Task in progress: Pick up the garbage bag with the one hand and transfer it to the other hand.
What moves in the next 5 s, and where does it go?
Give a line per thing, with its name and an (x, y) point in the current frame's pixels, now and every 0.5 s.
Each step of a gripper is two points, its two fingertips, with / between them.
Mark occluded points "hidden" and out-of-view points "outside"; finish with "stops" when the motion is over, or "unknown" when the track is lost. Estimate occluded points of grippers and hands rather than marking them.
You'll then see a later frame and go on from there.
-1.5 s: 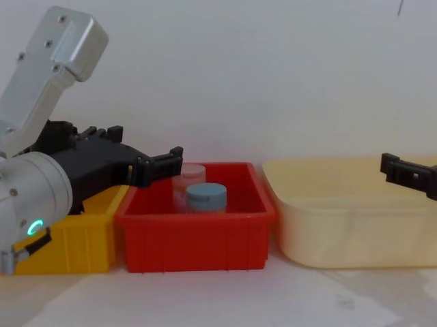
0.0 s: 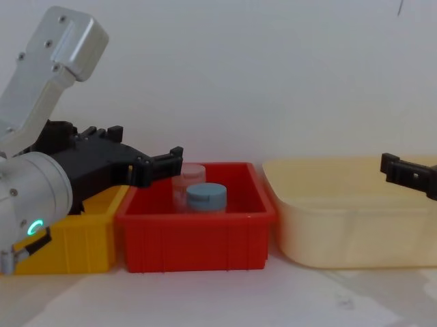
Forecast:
left gripper: (179, 161)/(119, 137) (179, 161)/(119, 137) (179, 161)/(119, 137) (168, 150)/(107, 127) (137, 131)/(74, 111) (58, 114)/(2, 98) (22, 114)/(0, 101) (20, 126)/(1, 114) (47, 137)/(6, 123) (77, 140)/(34, 126) (90, 141)/(49, 127)
right gripper: (384, 166)/(436, 157) (383, 166)/(436, 157) (383, 166)/(436, 157) (357, 157)/(413, 148) (311, 142)/(370, 133) (261, 129)/(318, 121) (234, 127)/(287, 121) (218, 133)/(268, 126) (204, 134)/(253, 127) (196, 139)/(245, 131) (188, 147)/(235, 138)

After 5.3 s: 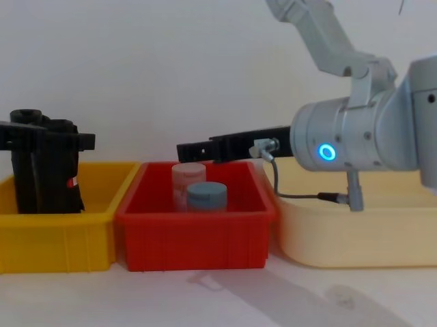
left gripper: (92, 142)/(52, 127) (94, 142)/(53, 127) (94, 142)/(53, 127) (94, 142)/(53, 127) (94, 142)/(53, 127) (94, 142)/(53, 127) (94, 142)/(53, 127) (94, 142)/(53, 127) (94, 142)/(53, 127) (90, 141)/(57, 129) (86, 140)/(61, 130)
right gripper: (180, 154)/(226, 144) (169, 178)/(213, 166) (166, 187)/(209, 174) (165, 194)/(207, 180) (168, 195)/(210, 182) (173, 194)/(215, 181) (172, 197)/(213, 184) (173, 199)/(208, 187) (176, 200)/(199, 191) stops

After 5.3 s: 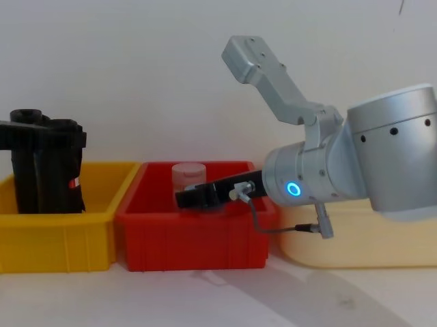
black garbage bag roll: (59, 187) (59, 187) (59, 187) (57, 177) (54, 154) (62, 105) (100, 60) (156, 42) (207, 35) (222, 32) (226, 31)
toothpick jar with blue lid: (203, 218) (203, 218) (203, 218) (200, 209) (197, 186) (204, 142) (244, 105) (307, 94) (360, 95) (366, 129) (347, 201)
left gripper: (84, 140)/(64, 131) (82, 140)/(65, 131) (82, 140)/(65, 131) (82, 130)/(64, 122) (80, 106)/(63, 98) (87, 56)/(71, 49) (119, 12)/(102, 8) (169, 0)/(152, 0) (216, 0)/(198, 0) (232, 0)/(214, 0) (236, 0)/(218, 0)
right gripper: (178, 200)/(197, 191) (178, 200)/(197, 191) (178, 200)/(197, 191) (175, 190)/(195, 182) (172, 163)/(192, 156) (180, 113)/(200, 108) (222, 76)/(241, 71) (287, 65)/(307, 61) (341, 67)/(361, 63) (347, 90)/(372, 85) (333, 113)/(381, 108)

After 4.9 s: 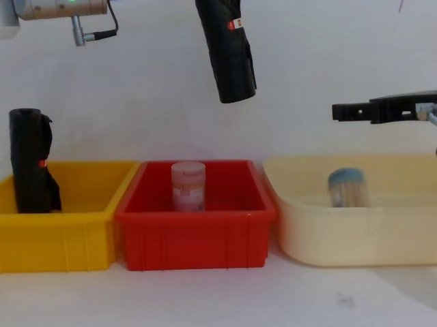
right gripper: (335, 112)/(381, 108) (329, 116)/(379, 110) (307, 69)/(357, 61) (276, 31)/(328, 20) (249, 38)/(302, 20) (237, 38)/(287, 22) (215, 36)/(260, 21) (205, 36)/(247, 20) (203, 34)/(242, 19) (200, 30)/(239, 17) (197, 27)/(235, 14)

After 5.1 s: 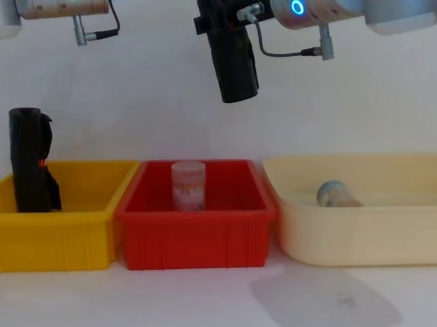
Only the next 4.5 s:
black garbage bag roll: (227, 31) (227, 30) (227, 30) (227, 30) (227, 30) (242, 31) (308, 37) (375, 118) (403, 194) (407, 211)
right gripper: (197, 26)/(234, 14) (197, 25)/(227, 16) (197, 25)/(223, 17) (197, 25)/(223, 17) (197, 25)/(223, 17) (212, 29)/(238, 20) (279, 38)/(305, 28) (332, 43)/(367, 31) (352, 44)/(392, 30) (358, 44)/(398, 30)

